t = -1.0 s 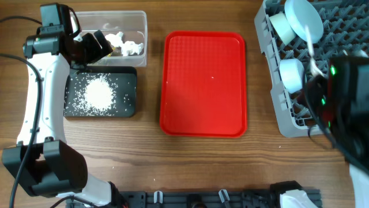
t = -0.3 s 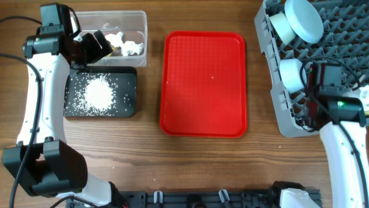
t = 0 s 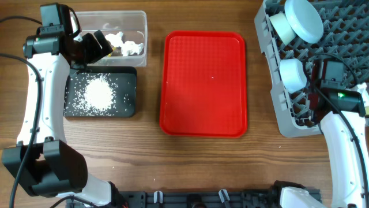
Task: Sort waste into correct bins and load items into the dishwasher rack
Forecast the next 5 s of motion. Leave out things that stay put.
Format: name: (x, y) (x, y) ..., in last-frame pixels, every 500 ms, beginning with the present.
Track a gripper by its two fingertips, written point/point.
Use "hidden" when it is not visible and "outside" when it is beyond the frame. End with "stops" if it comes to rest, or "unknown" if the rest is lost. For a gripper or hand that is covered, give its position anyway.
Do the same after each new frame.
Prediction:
robot's left gripper: (85, 63)/(110, 48) (85, 63)/(110, 48) (85, 63)/(110, 48) (85, 63)/(110, 48) (85, 63)/(110, 48) (85, 63)/(110, 48) (85, 63)/(110, 48) (85, 63)/(110, 48) (89, 82)/(115, 72) (96, 113)/(119, 107) (92, 113)/(117, 107)
robot's right gripper: (322, 95)/(335, 122) (288, 71)/(312, 92) (212, 84)/(237, 83) (207, 83)/(238, 77) (254, 65)/(294, 56) (257, 104)/(289, 96) (254, 109)/(284, 104) stops

